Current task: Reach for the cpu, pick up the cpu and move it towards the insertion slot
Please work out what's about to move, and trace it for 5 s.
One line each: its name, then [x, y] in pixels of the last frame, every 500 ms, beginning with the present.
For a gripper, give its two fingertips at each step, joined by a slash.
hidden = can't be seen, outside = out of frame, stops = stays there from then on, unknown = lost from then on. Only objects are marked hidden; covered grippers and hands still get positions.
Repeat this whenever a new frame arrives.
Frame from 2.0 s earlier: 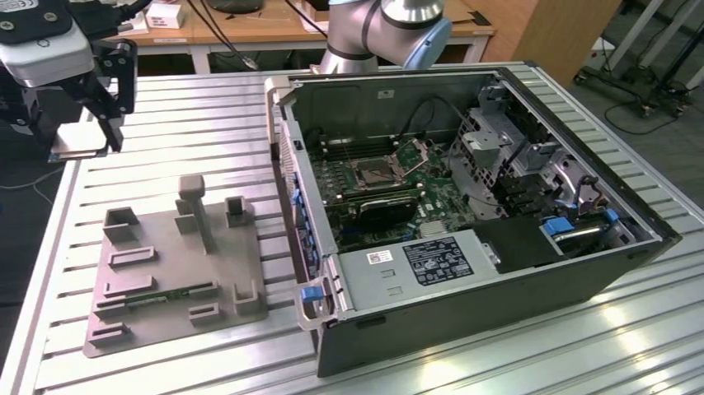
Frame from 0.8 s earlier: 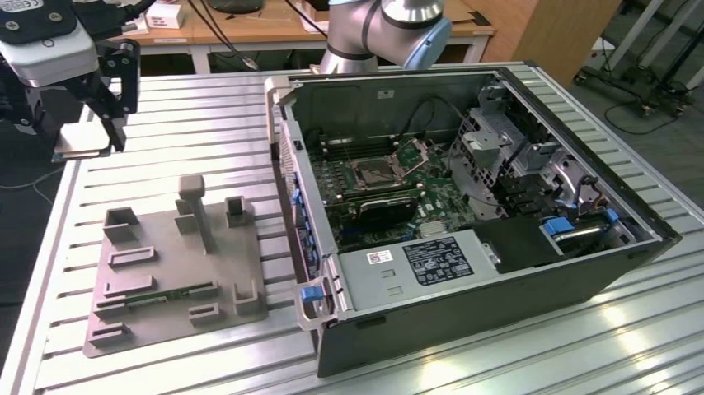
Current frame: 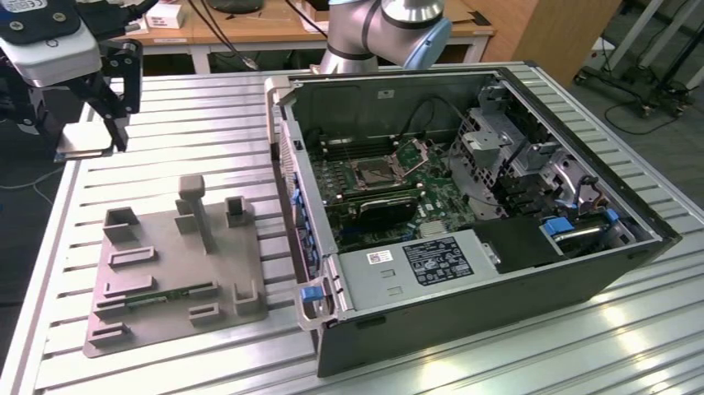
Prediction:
square silver CPU: [86, 139] [87, 139] [89, 139] [92, 139] [94, 139] [95, 138] [97, 138] [99, 138] [101, 138] stops
robot gripper: [58, 153]/[121, 148] [59, 153]/[122, 148] [62, 153]/[124, 148] [65, 153]/[128, 148] [66, 152]/[129, 147] [68, 151]/[130, 147] [70, 151]/[131, 147] [71, 151]/[133, 147] [73, 151]/[135, 147] stops

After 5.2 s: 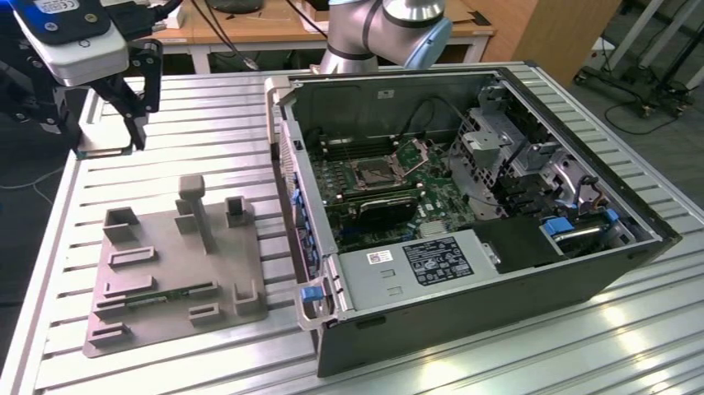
square silver CPU: [106, 137] [108, 137] [109, 137] [111, 137] [112, 137] [114, 137] [115, 137] [116, 137] stops
robot gripper: [78, 151]/[140, 147] [80, 151]/[141, 147] [82, 151]/[142, 147] [84, 151]/[144, 147] [86, 151]/[145, 147] [88, 150]/[147, 147] [90, 150]/[148, 146] [91, 150]/[149, 146] stops

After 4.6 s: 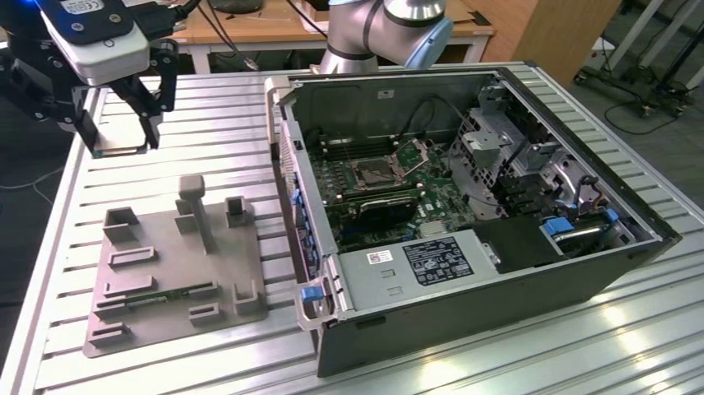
square silver CPU: [120, 137] [121, 136] [123, 136] [125, 136] [126, 136] [128, 136] [129, 136] [131, 136] stops
robot gripper: [95, 150]/[153, 146] [96, 150]/[154, 146] [97, 150]/[156, 146] [99, 150]/[157, 146] [101, 150]/[159, 145] [102, 149]/[160, 145] [104, 149]/[161, 145] [106, 149]/[163, 145] stops

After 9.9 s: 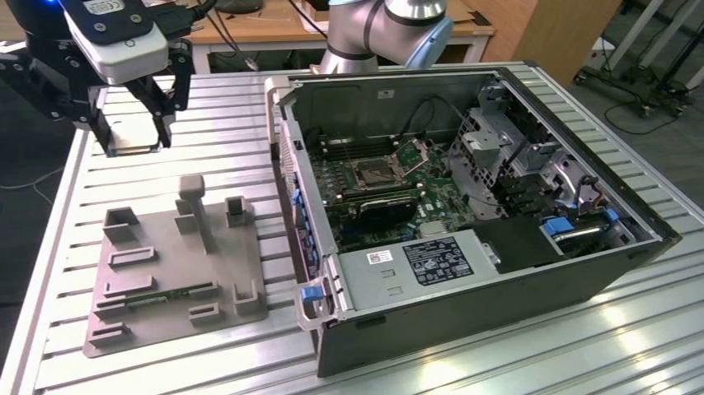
square silver CPU: [132, 135] [131, 135] [130, 136] [129, 136] [131, 136] [134, 135] [137, 134] [140, 134] [143, 134] stops
robot gripper: [108, 149]/[165, 145] [106, 149]/[164, 145] [105, 149]/[163, 145] [104, 149]/[162, 145] [106, 149]/[164, 145] [109, 149]/[166, 144] [112, 148]/[169, 144] [116, 148]/[172, 144] [119, 148]/[175, 143] stops

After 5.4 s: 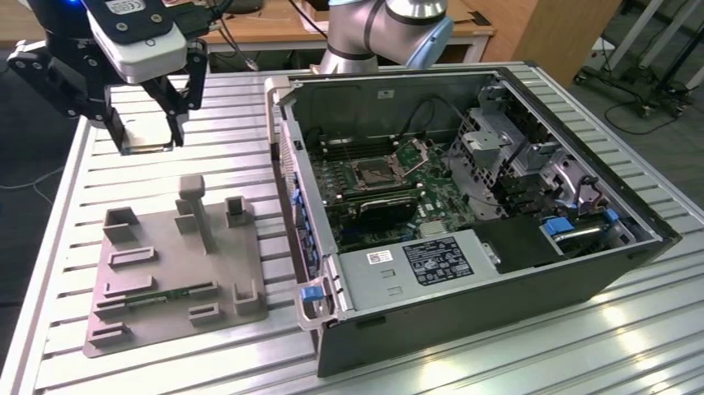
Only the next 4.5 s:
square silver CPU: [146, 134] [150, 134] [156, 133] [164, 133] [170, 132] [177, 132] [184, 132] [190, 132] [196, 131] [202, 131]
robot gripper: [122, 148]/[178, 143] [126, 147]/[182, 143] [132, 147]/[188, 142] [140, 147]/[195, 142] [146, 146]/[201, 141] [153, 146]/[207, 141] [159, 145]/[213, 141] [166, 145]/[219, 140] [172, 144]/[224, 140] [178, 144]/[230, 139]

